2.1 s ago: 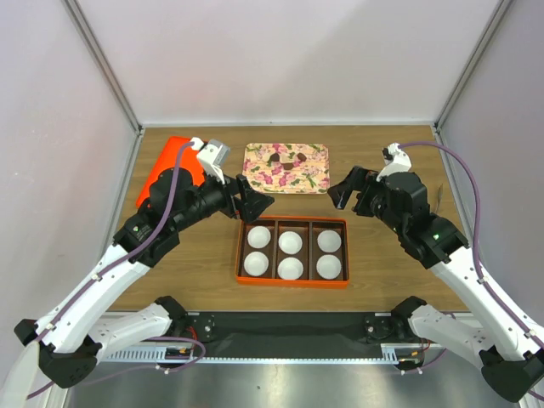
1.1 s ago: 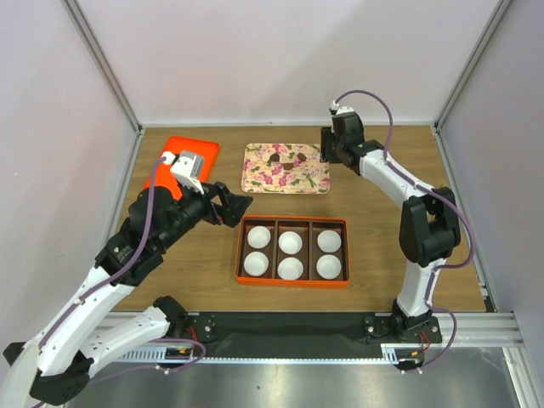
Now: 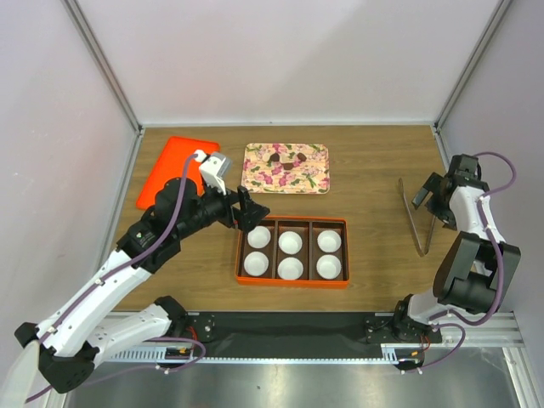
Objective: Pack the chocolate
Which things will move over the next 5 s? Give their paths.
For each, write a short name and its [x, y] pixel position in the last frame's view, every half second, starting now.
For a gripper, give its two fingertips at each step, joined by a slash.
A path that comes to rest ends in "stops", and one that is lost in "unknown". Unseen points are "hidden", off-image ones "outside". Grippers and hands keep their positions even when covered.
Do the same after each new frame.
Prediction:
metal tongs: [421, 216] [421, 216] [421, 216] [420, 216] [416, 214] [414, 211] [411, 208] [410, 207] [411, 206] [407, 195] [404, 185]
robot's left gripper: [244, 196]/[268, 208] [242, 197]/[266, 209] [242, 195]/[266, 208] [242, 194]/[267, 208] [241, 193]/[265, 207] [240, 192]/[264, 207] [237, 192]/[262, 207] stops
robot's right gripper: [419, 208]/[444, 225] [412, 221]/[437, 237] [412, 221]/[438, 235] [408, 224]/[435, 234] [403, 221]/[429, 229] [404, 218]/[425, 224] [401, 215]/[423, 221] [400, 214]/[426, 222] [403, 216]/[427, 222] [403, 198]/[422, 202] [408, 194]/[422, 197]

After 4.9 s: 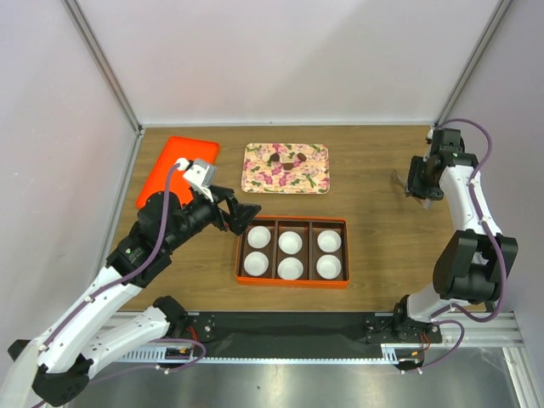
metal tongs: [411, 189] [350, 158] [314, 165] [318, 165] [321, 167] [324, 169] [335, 190] [312, 219] [290, 249] [287, 249] [289, 240]
brown chocolate piece: [301, 156] [301, 156] [301, 156] [302, 156] [306, 154] [308, 154] [315, 168] [288, 199] [261, 230] [257, 235] [259, 241]
robot's left gripper: [234, 190]/[259, 205] [220, 189]/[249, 201] [211, 190]/[241, 200] [212, 190]/[242, 200] [213, 190]/[243, 200] [214, 190]/[244, 200] [214, 190]/[244, 201] [210, 190]/[241, 200] stops
robot's right gripper: [409, 195]/[424, 198] [346, 164]/[357, 163] [316, 170]/[326, 166] [319, 172]/[328, 167] [320, 178]/[329, 174] [324, 177]/[330, 174] [337, 197]/[344, 194] [299, 255]/[304, 250] [293, 258]/[298, 254] [290, 257]/[297, 251] [290, 251]/[298, 245]

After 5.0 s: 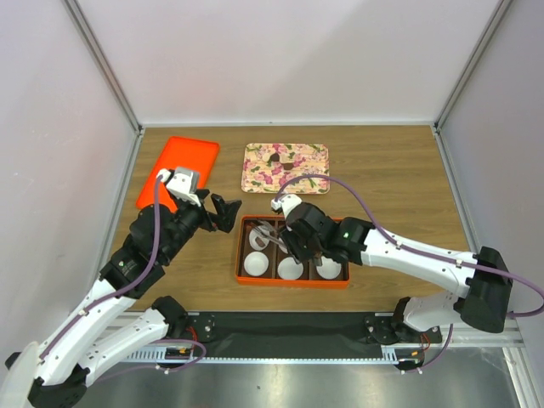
metal tongs: [287, 242] [303, 212] [308, 189] [308, 182] [308, 182] [317, 178] [311, 212] [313, 245] [314, 252] [314, 256] [316, 258]
oval brown chocolate: [287, 166] [287, 166] [287, 166] [287, 166] [289, 166] [295, 158] [283, 191] [281, 225] [285, 232] [288, 236] [290, 240]
robot's right gripper: [290, 251]/[298, 245] [319, 200]/[329, 195] [315, 196]/[325, 190] [309, 191]/[319, 186] [311, 190]/[318, 187] [319, 183]/[325, 180] [315, 216]/[322, 211] [318, 254]/[325, 249] [319, 264]/[326, 260] stops

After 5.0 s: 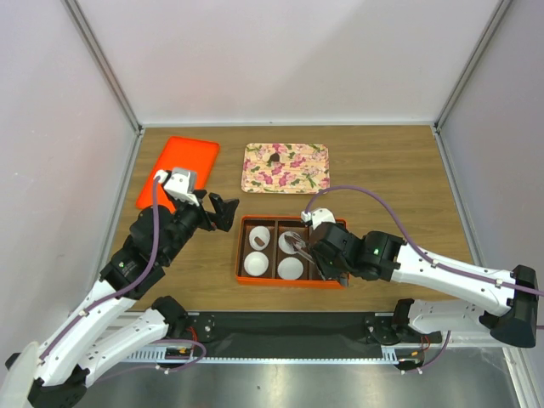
metal tongs: [316, 258] [314, 250] [309, 220] [302, 185] [297, 178] [298, 178] [301, 177] [325, 198] [341, 231] [353, 258] [351, 259]
white chocolate piece: [284, 159] [284, 159] [284, 159] [284, 159] [284, 159] [284, 159] [286, 157] [307, 175] [322, 207] [333, 234] [330, 237]
robot's right gripper: [318, 268]/[327, 263] [317, 266]/[328, 260] [314, 223]/[324, 219] [300, 188]/[310, 184] [300, 190]/[308, 186] [300, 188]/[310, 183] [303, 187]/[309, 183] [326, 199]/[334, 196] [347, 254]/[354, 253] [352, 265]/[360, 264] [349, 266]/[359, 265]

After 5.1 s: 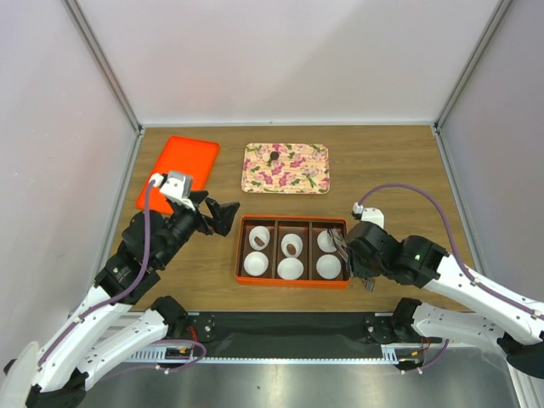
metal tongs: [351, 259] [347, 254] [311, 200] [292, 174] [291, 174] [290, 174] [291, 195] [292, 229] [297, 261] [296, 270] [295, 270]
dark round chocolate: [274, 156] [274, 156] [274, 156] [274, 156] [274, 156] [274, 156] [268, 177] [258, 211] [257, 249] [259, 260] [258, 260]
robot's left gripper: [209, 192]/[238, 202] [209, 192]/[238, 202] [203, 191]/[233, 199] [197, 189]/[229, 196] stops
robot's right gripper: [348, 266]/[358, 265] [344, 259]/[355, 258] [308, 206]/[319, 203] [293, 184]/[304, 179] [290, 182]/[301, 177] [289, 181]/[297, 177] [299, 178]/[307, 174] [295, 235]/[302, 228] [304, 270]/[309, 263] [303, 278]/[308, 271] [300, 279]/[307, 270]

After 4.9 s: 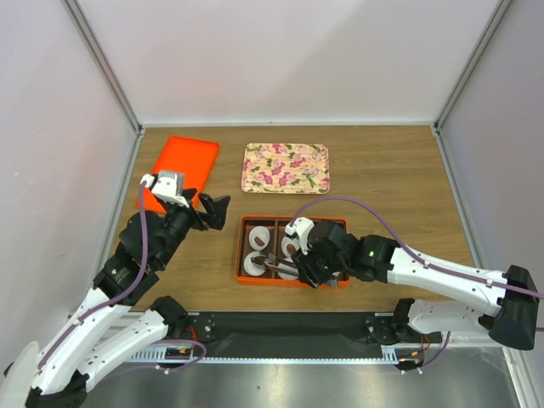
metal tongs: [295, 270] [294, 241] [292, 208] [291, 175] [286, 174] [283, 172] [293, 170] [310, 178] [325, 222] [316, 252] [325, 266]
white chocolate piece: [266, 156] [266, 156] [266, 156] [266, 156] [266, 156] [266, 154] [275, 149] [289, 153] [296, 194] [283, 225] [291, 239]
robot's right gripper: [300, 279]/[306, 271] [299, 277]/[306, 268] [297, 213]/[307, 207] [292, 187]/[301, 181] [288, 186]/[297, 180] [285, 179]/[293, 173] [290, 179]/[297, 175] [313, 181]/[321, 177] [333, 235]/[341, 231] [321, 261]/[329, 256] [330, 280]/[337, 275]

